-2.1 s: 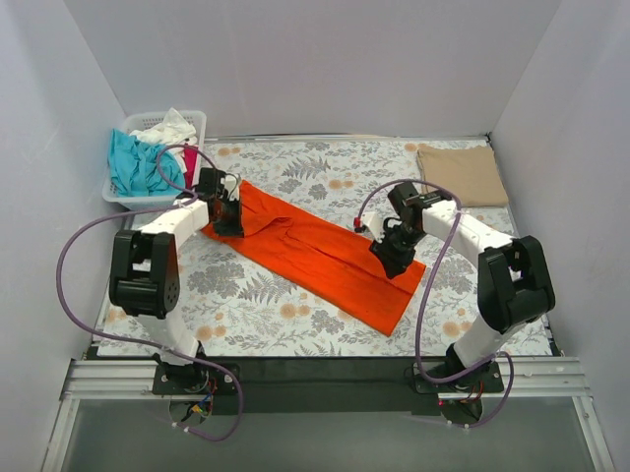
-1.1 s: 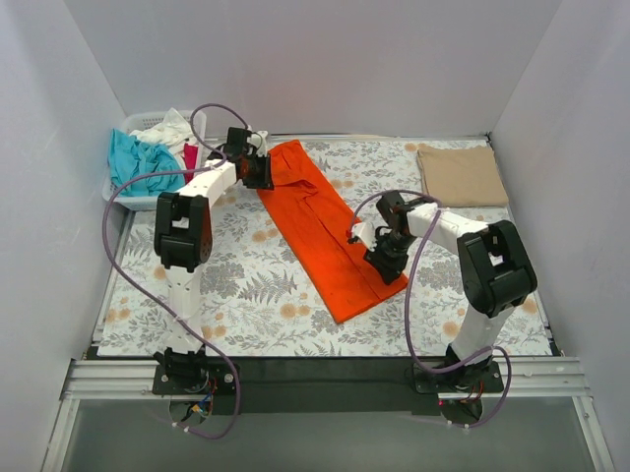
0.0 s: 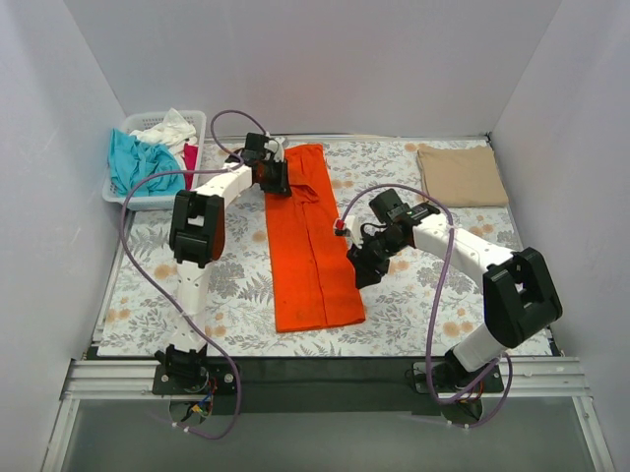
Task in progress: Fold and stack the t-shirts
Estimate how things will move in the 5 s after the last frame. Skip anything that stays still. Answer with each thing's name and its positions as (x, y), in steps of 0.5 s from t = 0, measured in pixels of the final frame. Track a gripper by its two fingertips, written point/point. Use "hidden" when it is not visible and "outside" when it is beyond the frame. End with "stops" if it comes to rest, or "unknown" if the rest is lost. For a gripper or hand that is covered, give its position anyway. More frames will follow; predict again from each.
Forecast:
orange t-shirt: (311, 240) (310, 222) stops
robot's left gripper: (288, 194)/(292, 194) (296, 176)/(307, 176) (264, 170)/(277, 182) (262, 289)/(266, 302) (273, 293)/(274, 308) (282, 299)/(283, 310) stops
robot's right gripper: (355, 287)/(358, 278) (364, 282)/(368, 271) (356, 297)/(355, 279) (349, 316)/(347, 301) (342, 310)/(341, 305) (341, 307)/(340, 305) (350, 313)/(348, 299) (350, 318)/(348, 307) (349, 315)/(347, 300) (346, 310)/(345, 298) (342, 302)/(341, 300)

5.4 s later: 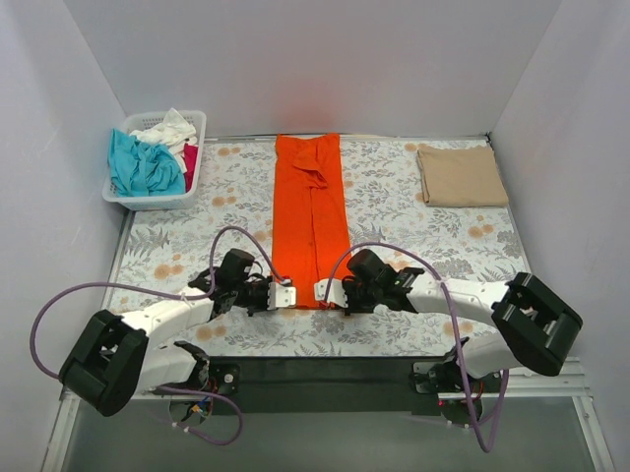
orange t-shirt: (310, 223) (310, 228) (309, 211) (309, 206) (308, 201) stops
robot's left gripper: (280, 302)/(280, 305) (278, 308)/(278, 311) (277, 254)/(278, 257) (279, 220)/(280, 222) (280, 206)/(281, 208) (279, 203)/(281, 207) (271, 183)/(276, 190) (279, 208)/(281, 210) (266, 202)/(271, 202) (257, 225)/(265, 241) (270, 246)/(273, 263)
robot's right gripper: (346, 305)/(345, 304) (348, 305)/(348, 303) (344, 257)/(344, 255) (340, 221)/(340, 219) (337, 206)/(338, 205) (336, 207)/(337, 203) (338, 186)/(340, 180) (340, 197)/(341, 196) (337, 204)/(342, 200) (340, 239)/(344, 223) (346, 251)/(346, 237)

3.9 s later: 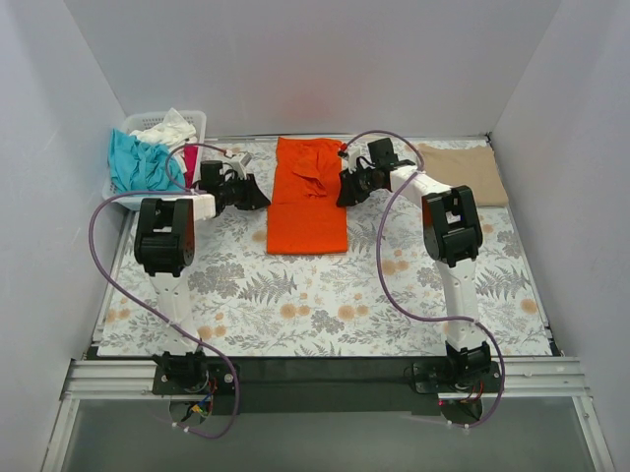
orange t-shirt: (308, 197) (308, 197) (308, 197) (308, 197) (308, 197) (304, 206) (295, 228) (297, 247) (297, 251) (297, 247) (296, 243)
robot's left gripper: (267, 202)/(271, 202) (255, 217)/(264, 232) (269, 247)/(272, 265) (275, 241)/(276, 252) (275, 241)/(276, 252) (275, 247)/(275, 250) (272, 277)/(272, 280) (263, 291)/(264, 294) (260, 257)/(261, 260) (261, 232)/(262, 235) (260, 218)/(262, 220)
robot's right gripper: (337, 205)/(341, 201) (341, 225)/(346, 209) (347, 253)/(346, 238) (345, 255)/(344, 240) (343, 253)/(341, 235) (339, 251)/(339, 249) (344, 271)/(344, 269) (343, 280)/(343, 278) (338, 250)/(338, 248) (333, 224)/(333, 223) (326, 206)/(326, 205)

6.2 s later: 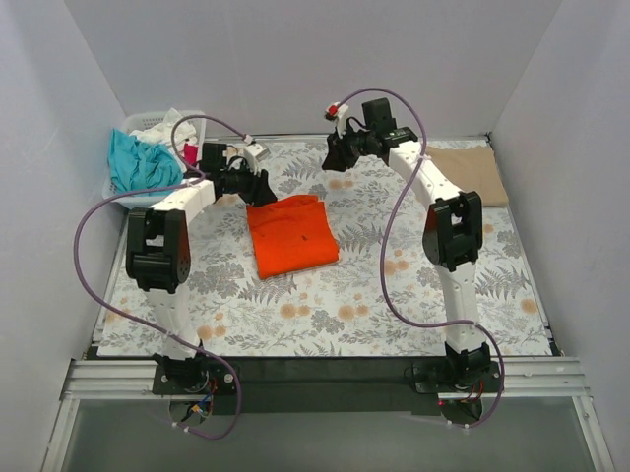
orange t-shirt: (291, 235) (296, 255) (301, 275) (303, 283) (303, 283) (303, 282) (302, 277) stops
robot's left gripper: (271, 193)/(278, 200) (303, 236)/(307, 242) (303, 240)/(308, 249) (303, 249)/(307, 258) (307, 257)/(309, 262) (307, 249)/(308, 252) (310, 239)/(310, 241) (308, 230)/(308, 233) (306, 231)/(308, 237) (282, 213)/(289, 220) (275, 227)/(284, 235)
robot's right gripper: (321, 169)/(325, 163) (333, 193)/(337, 189) (324, 210)/(325, 208) (307, 247)/(308, 246) (308, 252)/(309, 251) (307, 252)/(308, 251) (307, 253)/(308, 252) (307, 253)/(308, 252) (313, 237)/(318, 233) (334, 212)/(338, 209) (324, 276)/(327, 273)

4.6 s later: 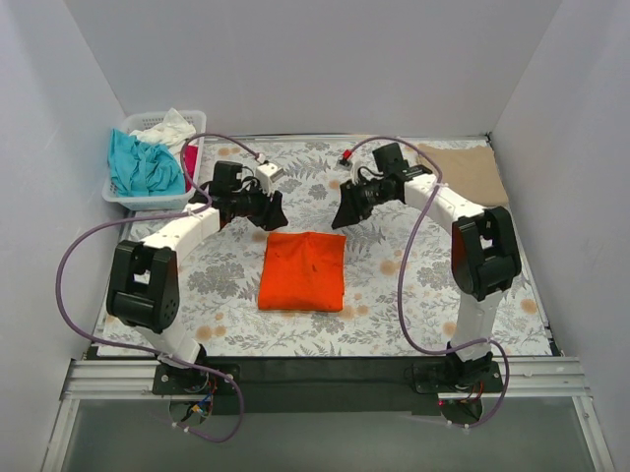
orange t-shirt: (301, 272) (301, 272) (299, 266) (299, 266) (300, 265) (300, 263) (303, 257) (307, 249) stops
robot's left gripper: (280, 215)/(288, 223) (274, 230)/(282, 237) (268, 227)/(270, 228) (274, 228)/(278, 230) (278, 287)/(282, 285) (274, 260)/(277, 258) (275, 236)/(278, 234) (261, 218)/(268, 216) (332, 251)/(339, 266) (341, 267)/(345, 280) (340, 264)/(341, 267)
robot's right gripper: (331, 227)/(335, 223) (324, 280)/(327, 277) (333, 286)/(336, 283) (323, 272)/(326, 264) (318, 307)/(320, 304) (321, 282)/(323, 277) (317, 245)/(321, 243) (320, 219)/(326, 216) (364, 220)/(383, 220) (368, 237)/(387, 243) (361, 241)/(378, 252)

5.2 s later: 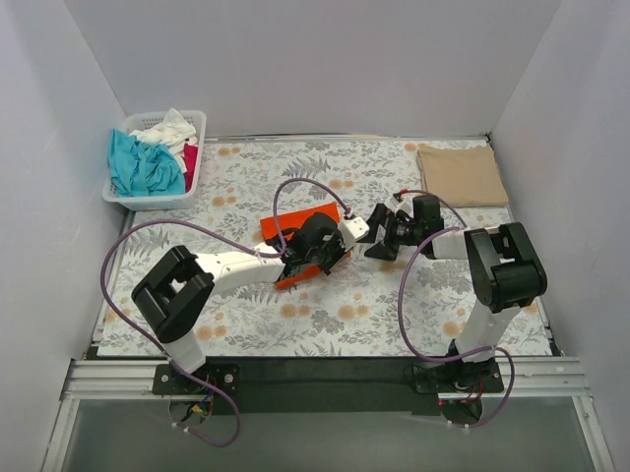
orange t-shirt: (305, 245) (306, 246) (311, 242) (343, 221) (381, 190) (402, 176) (415, 168) (426, 159) (438, 151) (445, 158) (452, 169)
robot's left gripper: (341, 257)/(342, 259) (342, 255)/(344, 257) (341, 254)/(344, 257) (299, 223)/(319, 235) (288, 226)/(309, 238) (286, 227)/(308, 239) (286, 227)/(308, 239) (286, 226)/(307, 239) (286, 227)/(307, 239) (287, 227)/(308, 240) (287, 228)/(313, 244)
robot's right gripper: (349, 239)/(364, 252) (327, 236)/(339, 251) (333, 243)/(334, 244) (367, 214)/(369, 214) (401, 178)/(403, 177) (424, 162)/(426, 161) (431, 149)/(433, 148) (440, 143)/(442, 142) (451, 135)/(453, 134) (466, 138)/(468, 137) (473, 163)/(475, 163)

